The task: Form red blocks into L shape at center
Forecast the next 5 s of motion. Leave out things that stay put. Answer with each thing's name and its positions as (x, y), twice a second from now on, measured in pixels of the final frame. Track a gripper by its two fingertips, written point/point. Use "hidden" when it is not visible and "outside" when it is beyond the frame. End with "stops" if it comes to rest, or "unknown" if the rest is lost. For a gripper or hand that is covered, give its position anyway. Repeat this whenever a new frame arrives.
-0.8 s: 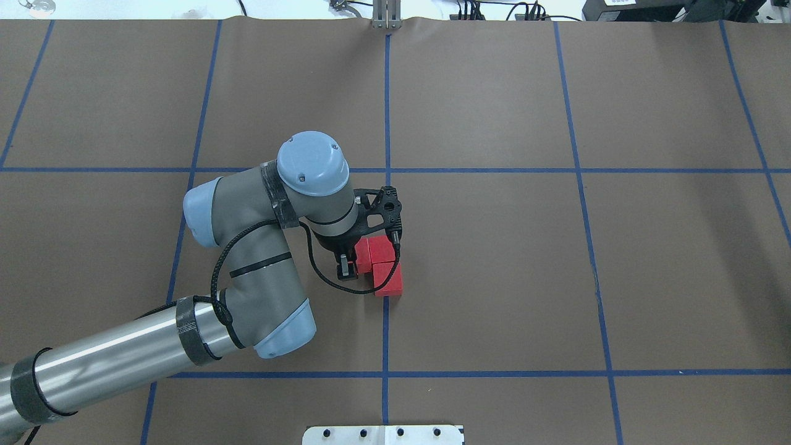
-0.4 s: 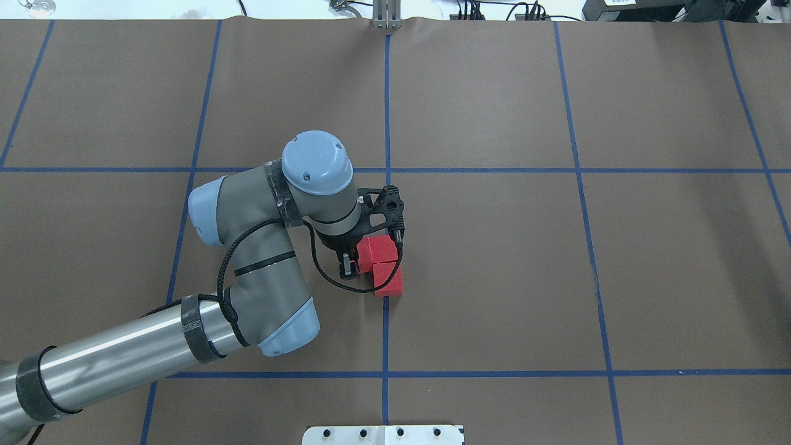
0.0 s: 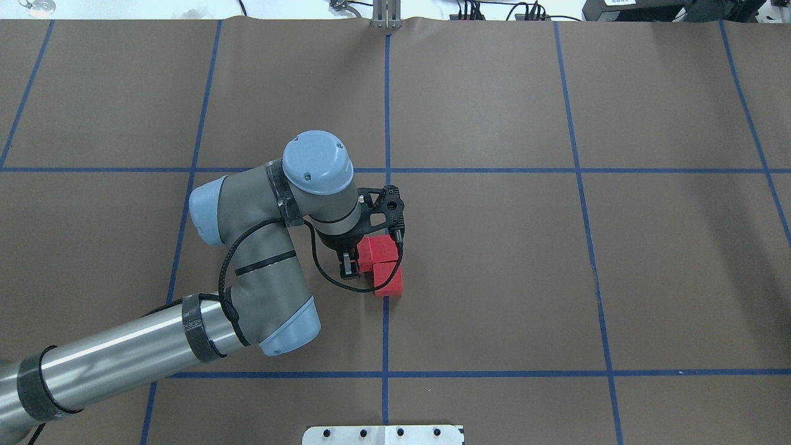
robot's left gripper: (354, 246)/(356, 271) (354, 245)/(356, 270) (355, 244)/(358, 268) (354, 239)/(357, 271) (355, 230)/(359, 273) (351, 207)/(356, 252) (258, 134)/(272, 175) (86, 108)/(119, 135) outside outside outside

